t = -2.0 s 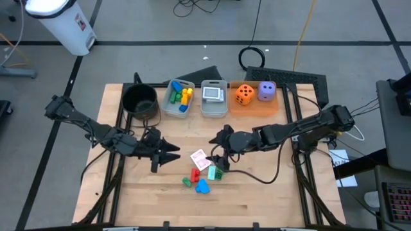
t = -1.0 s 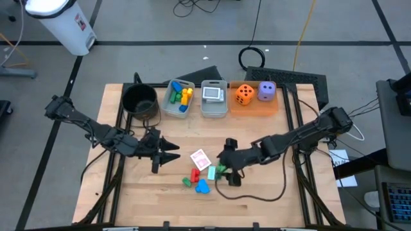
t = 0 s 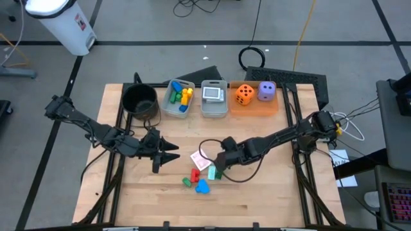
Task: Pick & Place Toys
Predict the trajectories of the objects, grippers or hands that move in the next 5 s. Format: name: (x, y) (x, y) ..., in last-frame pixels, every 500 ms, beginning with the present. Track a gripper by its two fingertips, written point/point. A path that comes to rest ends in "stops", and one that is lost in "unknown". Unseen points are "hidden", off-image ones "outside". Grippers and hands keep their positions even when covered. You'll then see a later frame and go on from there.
robot's right gripper: (220, 161)/(231, 154) (220, 164)/(232, 159) (222, 163)/(231, 160) (224, 165)/(227, 164) (210, 157)/(211, 157) (209, 154)/(210, 153) (209, 164)/(213, 157) (213, 164)/(220, 156) (218, 166)/(226, 158) (219, 170)/(226, 162) (221, 166)/(226, 160)

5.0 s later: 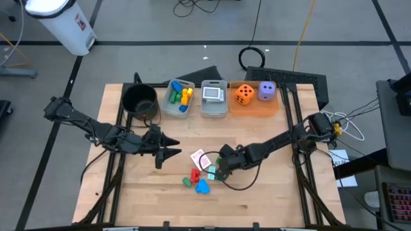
bright green toy block: (221, 164) (220, 162) (219, 162) (213, 157) (210, 157) stops
robot's left gripper: (181, 143)/(182, 151) (181, 143)/(182, 151) (181, 143)/(182, 151) (181, 146)/(182, 154) (186, 137)/(186, 147) (202, 142)/(200, 155) (206, 149)/(202, 162) (204, 152)/(199, 165) (207, 151)/(202, 164) (211, 152)/(206, 165) (212, 153)/(207, 166)
robot's right gripper: (221, 166)/(226, 160) (222, 164)/(224, 162) (220, 165)/(223, 162) (216, 159)/(217, 156) (208, 163)/(207, 160) (211, 158)/(210, 158) (215, 160)/(213, 159) (215, 159)/(213, 159) (214, 158)/(212, 158) (214, 157)/(211, 156) (213, 155)/(211, 154)

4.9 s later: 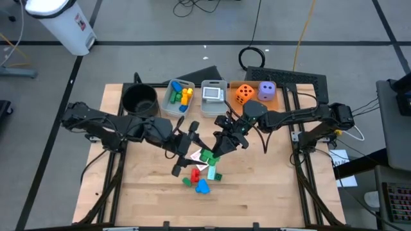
bright green toy block: (209, 158) (209, 157) (209, 157) (208, 151) (204, 147) (202, 125) (216, 108) (228, 106) stops
robot's left gripper: (212, 153)/(207, 166) (212, 152)/(208, 163) (212, 152)/(208, 162) (210, 148)/(207, 159) (207, 144)/(204, 154) (203, 122)/(202, 130) (215, 105)/(216, 109) (228, 105)/(229, 105) (229, 101)/(230, 101) (230, 104)/(230, 105) (230, 104)/(230, 105)
robot's right gripper: (213, 155)/(211, 154) (213, 154)/(211, 154) (213, 154)/(211, 154) (212, 150)/(208, 150) (214, 134)/(208, 134) (216, 103)/(211, 100) (221, 109)/(226, 97) (232, 113)/(240, 99) (227, 115)/(235, 102) (226, 111)/(233, 99) (227, 108)/(231, 103)

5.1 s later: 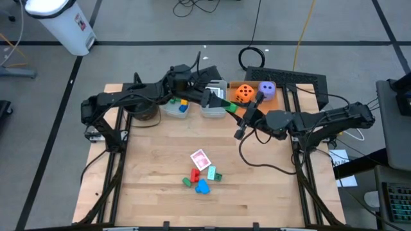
bright green toy block: (229, 107) (230, 104) (230, 115) (223, 120) (217, 125) (215, 124) (215, 122) (215, 120) (215, 120) (210, 109) (191, 78)
robot's left gripper: (230, 104)/(230, 105) (230, 104)/(230, 106) (230, 102)/(228, 109) (218, 105)/(217, 116) (214, 114)/(214, 125) (215, 123)/(214, 133) (213, 119)/(213, 129) (212, 119)/(213, 126) (213, 120)/(213, 125) (210, 114)/(211, 119) (189, 78)/(192, 82)
robot's right gripper: (227, 108)/(231, 102) (228, 107)/(231, 102) (228, 118)/(230, 113) (226, 128)/(226, 124) (216, 129)/(216, 126) (215, 129)/(214, 125) (214, 128)/(214, 124) (214, 128)/(214, 124) (214, 129)/(214, 124) (220, 121)/(220, 113) (237, 100)/(239, 92)

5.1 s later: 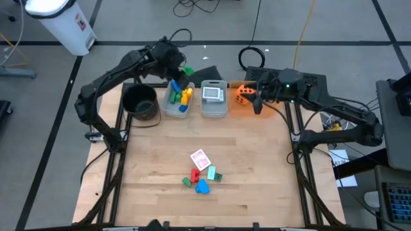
bright green toy block: (187, 71) (183, 79) (182, 86) stops
robot's left gripper: (184, 74)/(188, 78) (183, 86)/(187, 86) (180, 90)/(184, 91) (177, 88)/(181, 89) (181, 90)/(185, 92) (180, 90)/(186, 92) (177, 84)/(186, 88) (187, 70)/(194, 74) (210, 79)/(215, 87) (209, 114)/(216, 122) (202, 144)/(207, 154)
robot's right gripper: (240, 94)/(243, 87) (253, 85)/(258, 79) (247, 96)/(251, 91) (246, 90)/(251, 86) (245, 90)/(250, 86) (245, 90)/(250, 86) (245, 90)/(250, 87) (245, 89)/(250, 86) (246, 91)/(250, 88) (242, 101)/(245, 98) (231, 130)/(233, 124)

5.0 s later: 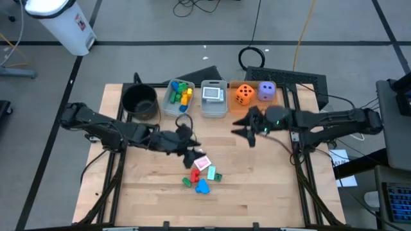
small dark green cube: (218, 176) (218, 176) (218, 176) (218, 176) (218, 176) (218, 176) (218, 175) (217, 174) (216, 170) (210, 157) (212, 156)
robot's left gripper: (202, 144)/(207, 154) (183, 167)/(186, 179) (180, 172)/(183, 185) (181, 171)/(184, 184) (181, 169)/(185, 182) (182, 169)/(185, 182) (182, 168)/(185, 181) (182, 168)/(185, 181) (183, 166)/(187, 179) (199, 154)/(200, 168) (205, 144)/(205, 161)
robot's right gripper: (231, 130)/(233, 124) (218, 162)/(220, 153) (219, 182)/(221, 173) (220, 182)/(222, 174) (215, 179)/(218, 171) (217, 179)/(219, 172) (218, 179)/(220, 171) (219, 178)/(220, 174) (216, 170)/(217, 165) (211, 160)/(211, 156) (214, 157)/(213, 155)

